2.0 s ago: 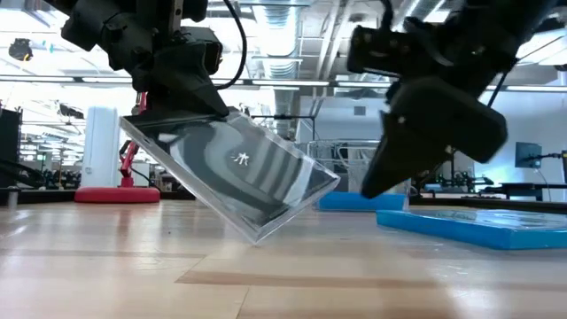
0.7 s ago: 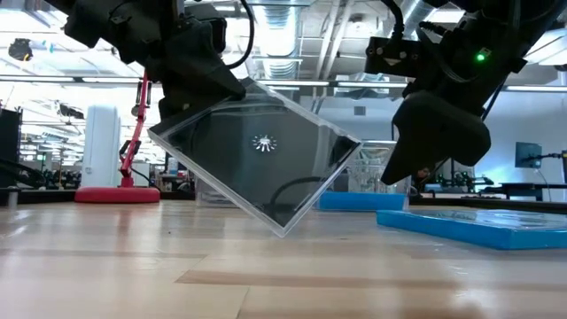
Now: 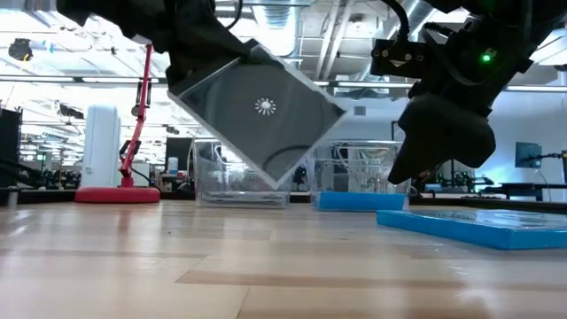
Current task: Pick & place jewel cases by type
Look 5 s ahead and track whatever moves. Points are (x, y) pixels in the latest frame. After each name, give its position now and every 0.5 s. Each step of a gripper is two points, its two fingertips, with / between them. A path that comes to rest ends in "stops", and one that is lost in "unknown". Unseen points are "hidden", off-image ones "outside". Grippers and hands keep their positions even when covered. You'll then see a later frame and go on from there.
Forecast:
clear jewel case with black tray: (258, 112) (257, 76) (253, 85) (252, 117) (253, 155) (256, 161) (258, 161) (257, 165) (247, 186) (245, 191) (245, 191)
robot's left gripper: (248, 59)/(248, 55) (242, 34)/(243, 31) (239, 49)/(241, 47) (239, 85)/(241, 82) (241, 124)/(244, 121) (243, 130)/(246, 127) (241, 132)/(247, 126) (236, 137)/(245, 128) (227, 143)/(237, 136) (243, 111)/(249, 102) (241, 25)/(239, 8)
robot's right gripper: (392, 180)/(394, 172) (391, 179)/(394, 172) (390, 179)/(393, 172) (390, 179)/(393, 172) (391, 180)/(394, 172) (392, 180)/(395, 172) (392, 180)/(395, 173) (392, 180)/(395, 173) (392, 180)/(395, 173) (396, 171)/(398, 163) (481, 140)/(483, 134)

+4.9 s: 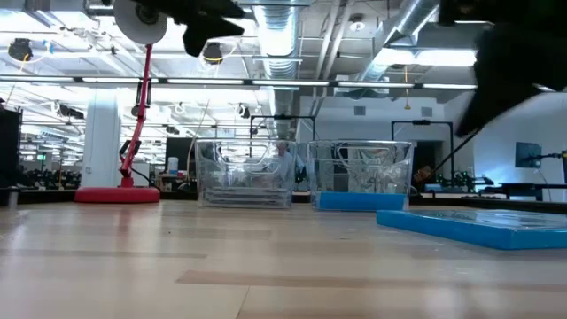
blue plastic disc case: (492, 227) (492, 227) (492, 227) (477, 234) (447, 248) (447, 248) (447, 248) (443, 248) (429, 245) (423, 244) (423, 244)
robot's left gripper: (246, 31)/(246, 17) (220, 49)/(208, 35) (257, 137)/(248, 133) (250, 158)/(244, 155) (233, 171)/(227, 166) (213, 127)/(189, 107) (266, 232)/(240, 232) (298, 272)/(283, 285) (258, 289)/(240, 312) (249, 289)/(232, 314) (250, 287)/(235, 311)
robot's right gripper: (452, 135)/(453, 130) (541, 170)/(543, 161) (565, 225)/(565, 217) (509, 227)/(508, 220) (435, 206)/(435, 204) (489, 220)/(486, 218) (525, 229)/(519, 228) (510, 230)/(508, 232) (490, 229)/(491, 234) (477, 183)/(481, 193) (460, 199)/(469, 230)

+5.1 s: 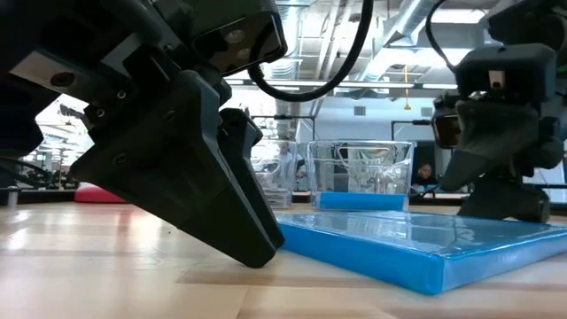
blue plastic disc case: (423, 244) (420, 238) (416, 233) (421, 221) (416, 173) (415, 152) (417, 121) (410, 63) (396, 38) (380, 72) (370, 101)
robot's left gripper: (251, 287)/(236, 310) (249, 286)/(236, 308) (249, 276)/(247, 293) (253, 271)/(256, 285) (247, 274)/(249, 289) (248, 273)/(248, 289) (246, 270)/(245, 288) (246, 246)/(245, 267) (289, 70)/(289, 71) outside outside
robot's right gripper: (457, 204)/(466, 237) (457, 186)/(461, 221) (480, 214)/(487, 245) (469, 204)/(473, 236) (451, 121)/(446, 146) (454, 103)/(452, 109) (452, 83)/(450, 89) (446, 30)/(445, 37) (422, 1)/(422, 5) (398, 44)/(398, 47) (375, 73)/(374, 74)

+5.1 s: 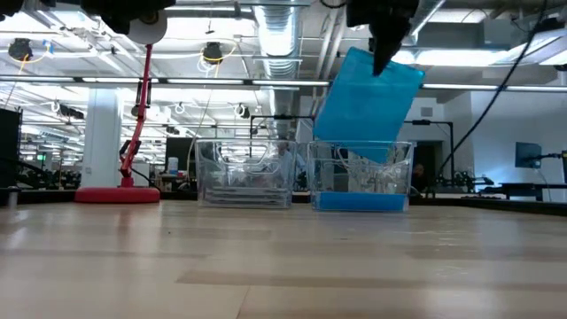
blue plastic disc case: (369, 106) (371, 122) (367, 123) (366, 135) (363, 136) (360, 143) (360, 162) (360, 182) (360, 190) stops
robot's left gripper: outside (176, 6)/outside (176, 11)/(175, 2) (176, 11)/(174, 3) (175, 16)/(175, 9) (175, 16)/(175, 9) (175, 17)/(175, 9) (175, 17)/(175, 10) (175, 19)/(175, 13) (170, 18)/(174, 13) outside
robot's right gripper: (374, 74)/(374, 75) (375, 92)/(374, 94) (370, 89)/(368, 90) (372, 104)/(370, 105) (359, 98)/(357, 99) (359, 100)/(357, 101) (359, 100)/(354, 104) (352, 106)/(346, 107) (348, 97)/(346, 97) outside outside

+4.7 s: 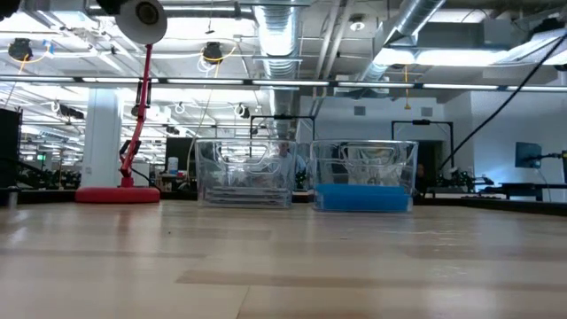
robot's left gripper: outside outside (153, 1)/outside (149, 29)/(143, 19) (148, 32)/(143, 22) (147, 31)/(139, 21) (142, 33)/(130, 22) (151, 49)/(142, 39) (150, 75)/(141, 68) stops
robot's right gripper: outside outside outside (394, 18)/(392, 28) (429, 37)/(426, 48) (442, 51)/(436, 61) (441, 74)/(437, 80) (441, 76)/(437, 82) (440, 82)/(436, 88) stops

